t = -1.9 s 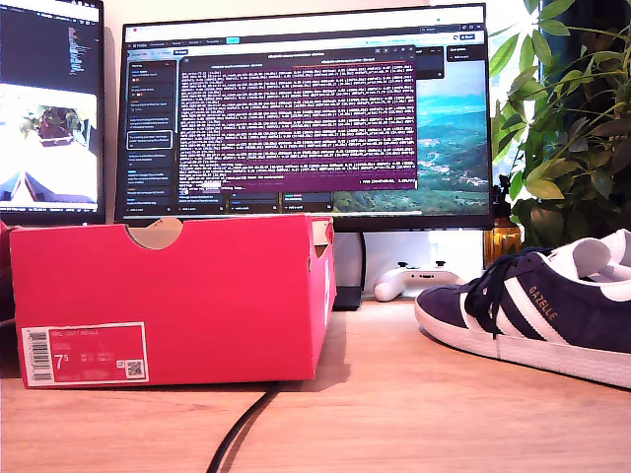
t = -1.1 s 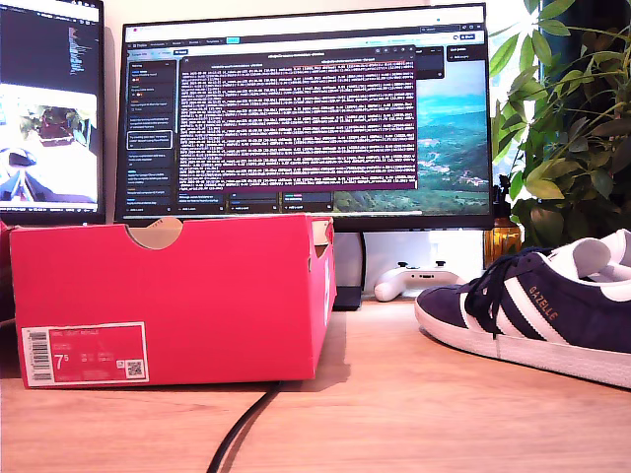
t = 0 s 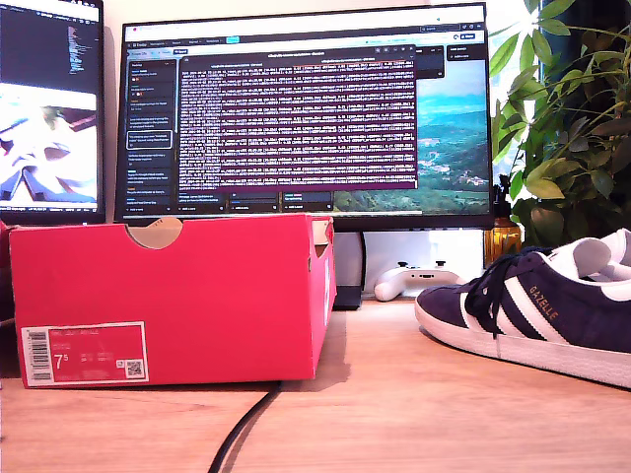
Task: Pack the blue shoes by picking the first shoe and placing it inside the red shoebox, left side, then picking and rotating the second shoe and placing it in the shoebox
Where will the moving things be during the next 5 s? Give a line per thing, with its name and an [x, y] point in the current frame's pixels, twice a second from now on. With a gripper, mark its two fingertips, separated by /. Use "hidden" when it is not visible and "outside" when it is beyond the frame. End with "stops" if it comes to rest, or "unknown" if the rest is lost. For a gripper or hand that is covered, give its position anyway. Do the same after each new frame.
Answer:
navy sneaker with white stripes: [547, 313] [547, 313] [547, 313] [547, 313] [547, 313] [545, 277] [495, 169] [393, 135] [278, 169] [216, 212] [188, 262]
black robot gripper: outside outside outside outside [588, 348]/[607, 309] [538, 308]/[560, 280] [452, 181]/[482, 168] [347, 130]/[381, 130] [231, 152]/[268, 162] [173, 190]/[210, 203] [153, 239]/[190, 252]

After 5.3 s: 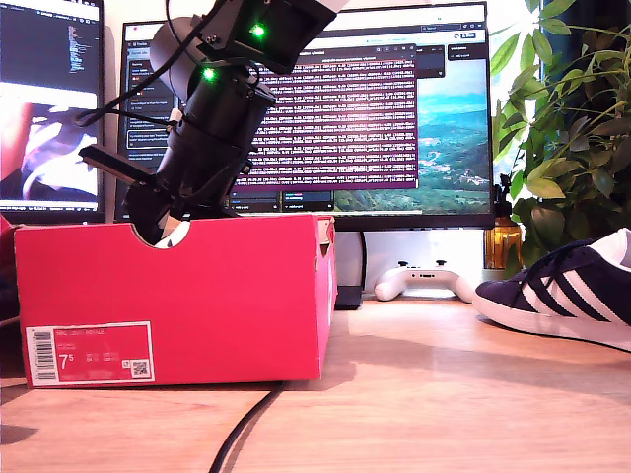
navy sneaker with white stripes: [172, 292] [158, 301] [152, 305] stops
black robot gripper: [141, 268]/[177, 281] [121, 271]/[169, 288] [116, 209]/[168, 232] [218, 118]/[279, 147] [306, 138]/[356, 154] [394, 157]/[433, 162] [419, 161]/[457, 162] [476, 61]/[516, 64] [502, 78]/[544, 77] [518, 129]/[562, 123] [573, 133]/[623, 120]

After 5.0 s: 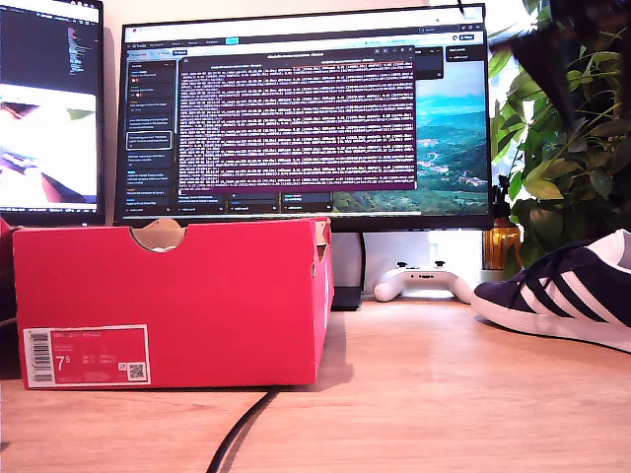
navy sneaker with white stripes: [576, 295] [576, 295] [576, 295] [576, 295] [576, 295] [578, 295] [572, 299] [564, 304] [507, 193] [439, 136] [371, 99]
black robot gripper: [573, 133]/[623, 120] outside outside outside outside outside outside outside [597, 151]/[616, 148] [533, 124]/[551, 122] [453, 91]/[470, 91]

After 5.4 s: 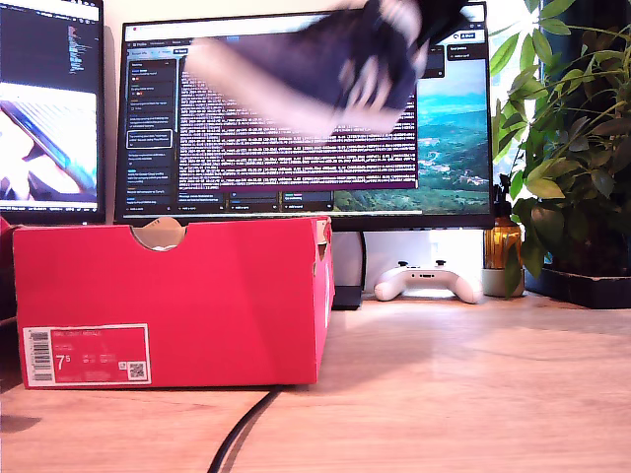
navy sneaker with white stripes: [152, 305] [140, 304] stops
navy sneaker with white stripes: [317, 69] [292, 107] [258, 145] [254, 204] [258, 264] [253, 282] [248, 301] stops
black robot gripper: [389, 65]/[405, 65] [353, 80]/[369, 83] [307, 126]/[323, 131] [291, 185]/[306, 188] [282, 241]/[296, 242] [284, 205]/[296, 203] [287, 169]/[296, 163] [373, 175]/[380, 172] [445, 181]/[451, 179] outside outside

